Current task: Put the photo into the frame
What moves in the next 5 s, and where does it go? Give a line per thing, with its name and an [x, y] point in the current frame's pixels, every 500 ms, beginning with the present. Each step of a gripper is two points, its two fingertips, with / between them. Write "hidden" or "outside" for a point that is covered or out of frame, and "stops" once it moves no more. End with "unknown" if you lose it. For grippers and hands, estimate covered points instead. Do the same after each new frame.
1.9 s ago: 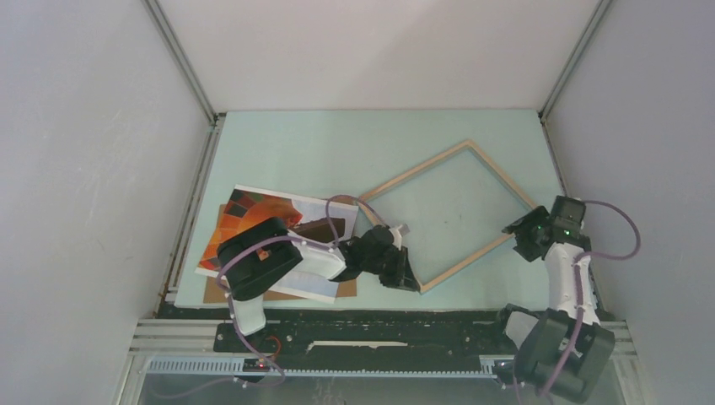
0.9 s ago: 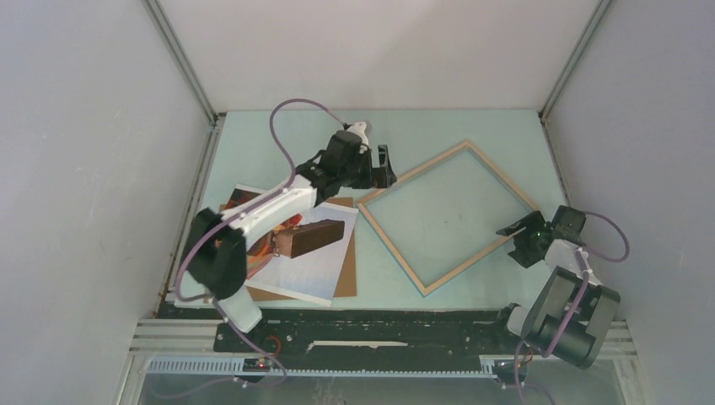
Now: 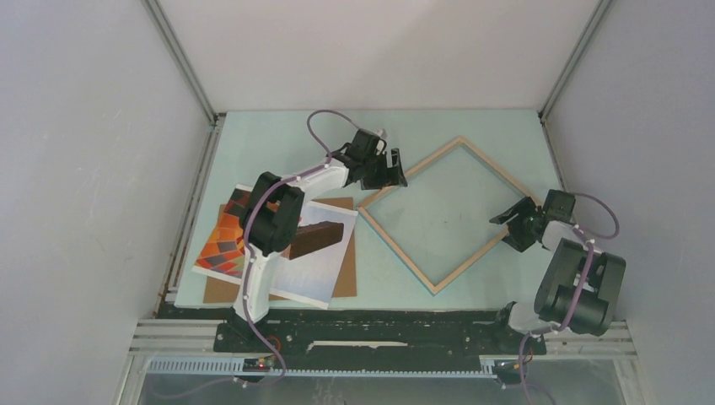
wooden picture frame: [448, 209] [450, 205] [448, 211] [438, 222] stops
robot's left gripper: [385, 189]/[408, 185] [387, 209]/[409, 206] [397, 240]/[419, 236] [383, 232]/[406, 226] [369, 225]/[390, 218] [374, 227]/[392, 220] [377, 225]/[393, 220] [380, 224]/[400, 214] [382, 221]/[400, 207] [343, 207]/[363, 194] [326, 216]/[346, 204]
robot's right gripper: [491, 220]/[502, 237] [496, 191]/[507, 204] [486, 175]/[497, 186] [481, 192]/[495, 205] [480, 191]/[489, 200] [472, 194]/[480, 202] [476, 186]/[484, 194] [484, 191]/[496, 200] [484, 194]/[496, 203] [448, 190]/[464, 195] [380, 219]/[393, 219]

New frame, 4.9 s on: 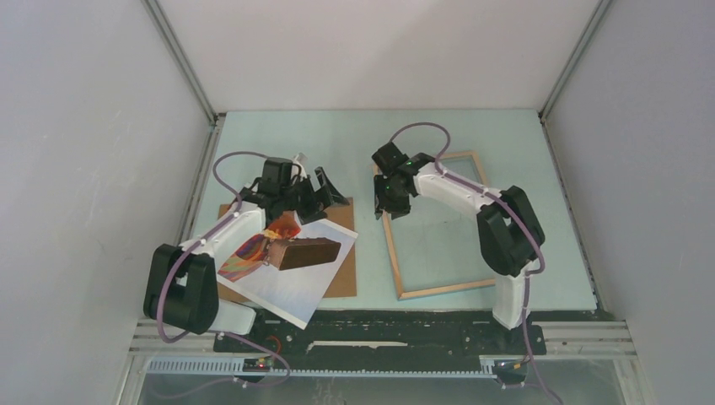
robot's left gripper: [327, 216]/[347, 203] [326, 220]/[345, 207] [327, 218]/[346, 206] [337, 216]/[352, 200] [375, 208]/[387, 189] [388, 204]/[396, 186] [397, 200]/[402, 187] [399, 198]/[401, 191] [398, 196]/[400, 191] [398, 190]/[399, 186] [395, 184]/[396, 180]
robot's right gripper: [380, 216]/[393, 216] [383, 227]/[393, 227] [385, 232]/[391, 232] [390, 227]/[390, 227] [394, 225]/[394, 225] [394, 223]/[394, 223] [392, 223]/[392, 223] [385, 219]/[401, 219] [487, 172]/[503, 182] [502, 188]/[514, 199] [496, 183]/[506, 194]

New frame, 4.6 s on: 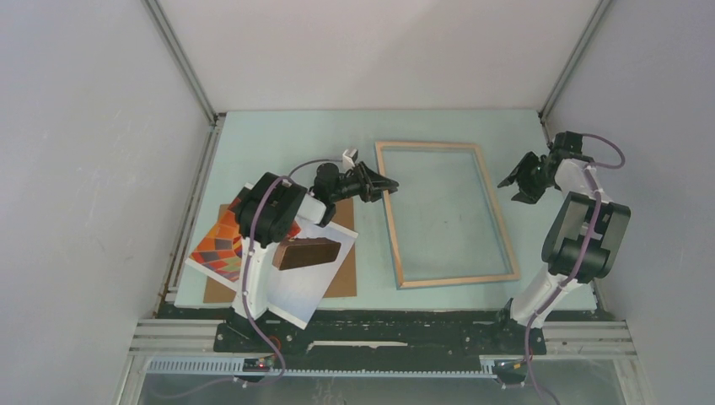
robot's right gripper: [501, 187]/[513, 198] [494, 183]/[503, 194] [485, 189]/[492, 197] [479, 193]/[485, 201] [488, 194]/[495, 203] [485, 197]/[492, 205] [482, 198]/[489, 205] stops

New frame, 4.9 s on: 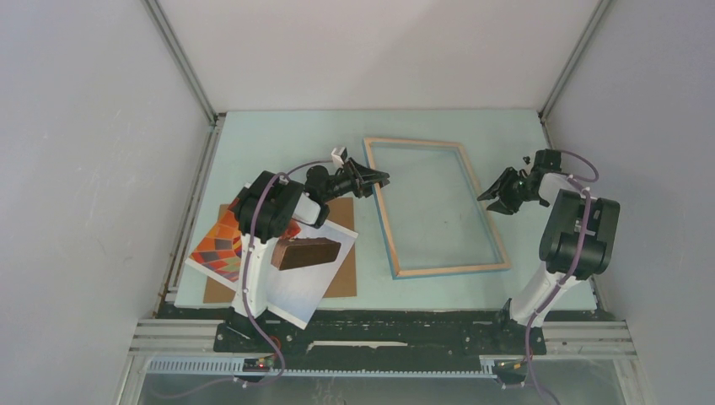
wooden picture frame: [432, 204] [426, 205] [420, 206] stops
robot's right gripper: [478, 199]/[486, 207] [473, 197]/[481, 205] [474, 201]/[482, 210] [468, 203]/[477, 210] [465, 204]/[475, 211] [469, 205]/[479, 212] [469, 205]/[478, 212] [463, 203]/[473, 210] stops

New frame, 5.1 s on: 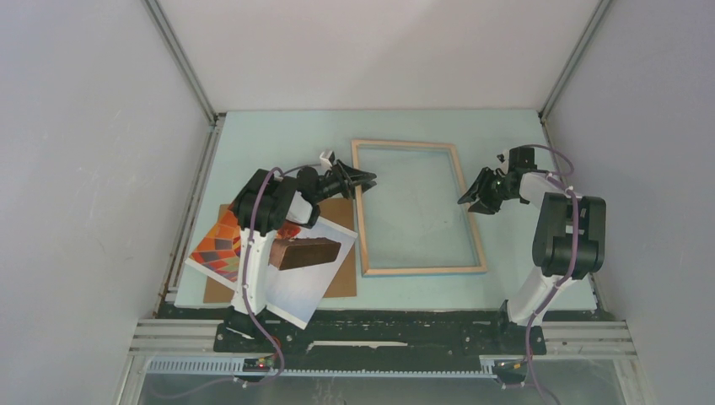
robot's right gripper: [459, 202]/[467, 209] [458, 202]/[466, 208] [456, 202]/[464, 209] [454, 202]/[463, 209] [456, 199]/[465, 206] [459, 204]/[469, 212] [462, 204]/[472, 212] [456, 205]/[465, 212] [451, 204]/[460, 211] [448, 208]/[457, 215] [461, 188]/[470, 196]

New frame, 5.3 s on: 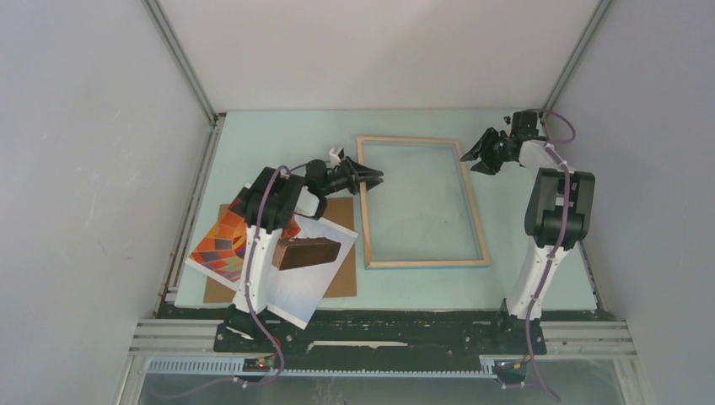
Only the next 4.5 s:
robot's left gripper: [383, 178]/[383, 172] [383, 176]/[383, 171] [383, 178]/[383, 167] [365, 182]/[380, 166] [356, 188]/[382, 182] [344, 189]/[370, 183] [352, 181]/[368, 175] [356, 191]/[369, 185] [356, 206]/[378, 195] [355, 194]/[375, 189]
robot's right gripper: [462, 160]/[470, 168] [456, 154]/[463, 162] [455, 155]/[463, 163] [465, 153]/[473, 161] [464, 165]/[472, 173] [462, 169]/[470, 177] [442, 127]/[453, 133] [440, 136]/[453, 144] [451, 195]/[470, 204] [456, 265]/[467, 280]

